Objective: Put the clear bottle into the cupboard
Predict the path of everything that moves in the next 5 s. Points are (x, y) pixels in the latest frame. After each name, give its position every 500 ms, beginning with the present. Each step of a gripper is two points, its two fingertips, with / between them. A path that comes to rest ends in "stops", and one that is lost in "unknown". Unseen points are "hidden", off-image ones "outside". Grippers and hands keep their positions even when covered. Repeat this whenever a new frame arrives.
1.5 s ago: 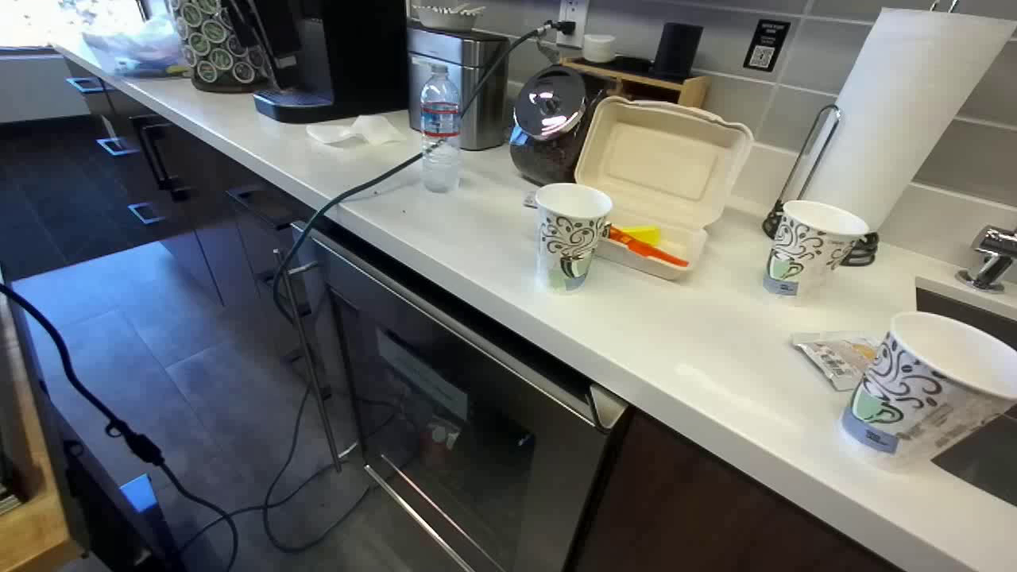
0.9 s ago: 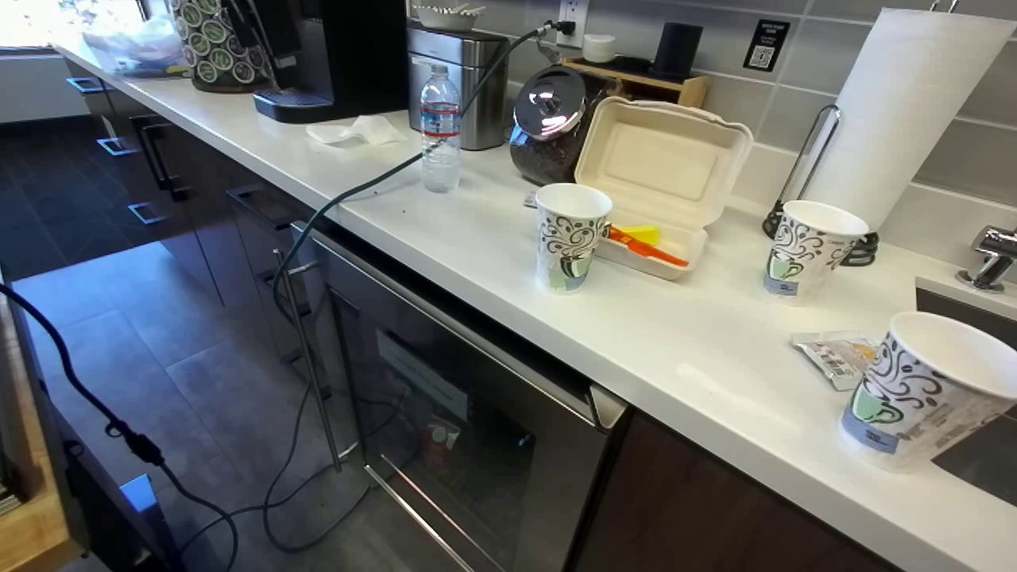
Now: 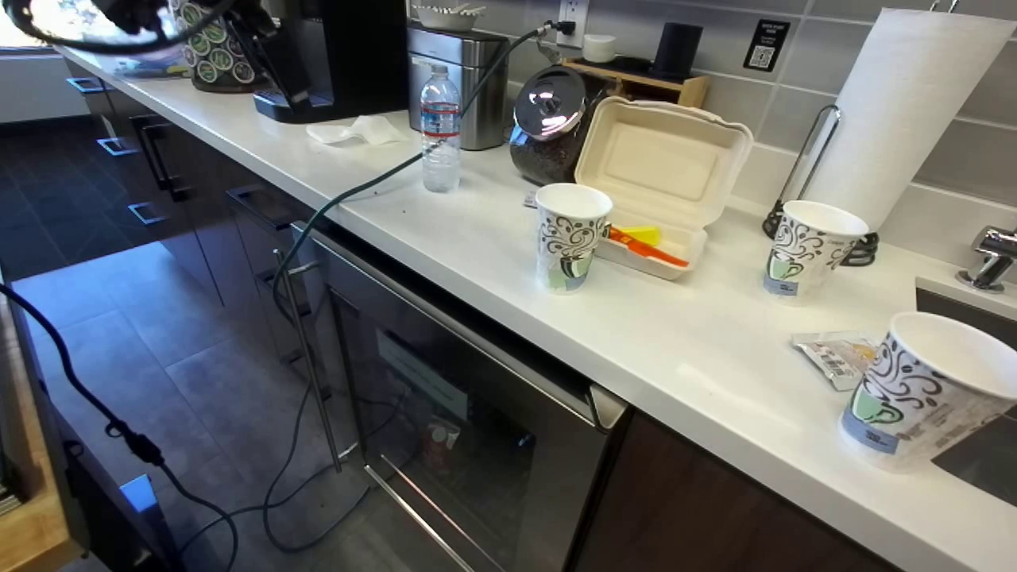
gripper: (305, 115)/(266, 76) (342, 113)/(301, 82) (346, 99)/(304, 75) (389, 56)/(340, 33) (433, 36)/(380, 19) (434, 37)/(382, 21) (459, 12)/(407, 14) (442, 51)/(394, 54) (441, 62)/(394, 57) (435, 63)/(406, 59) (428, 63)/(427, 63)

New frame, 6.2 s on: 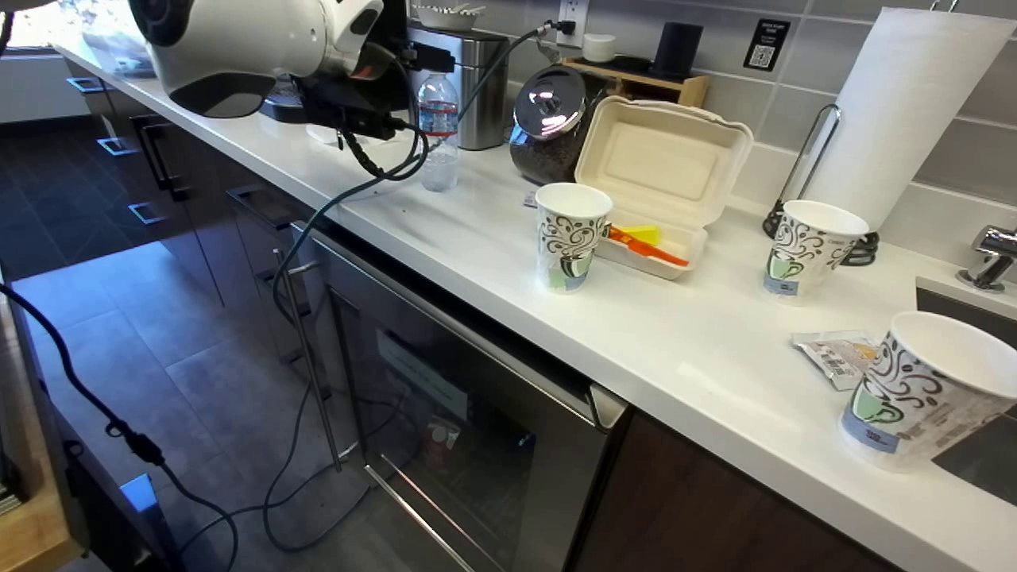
clear plastic water bottle: (439, 129) (439, 129) (438, 128) (436, 128) (435, 127) (435, 127) (433, 127) (427, 116) (384, 38) (367, 3) hidden
gripper: (450, 65)/(405, 59) (448, 68)/(415, 63) (446, 64)/(433, 62) (445, 62)/(430, 60) (455, 61)/(415, 56) (454, 70)/(415, 65) (442, 71)/(427, 70) (438, 63)/(423, 61) outside outside outside

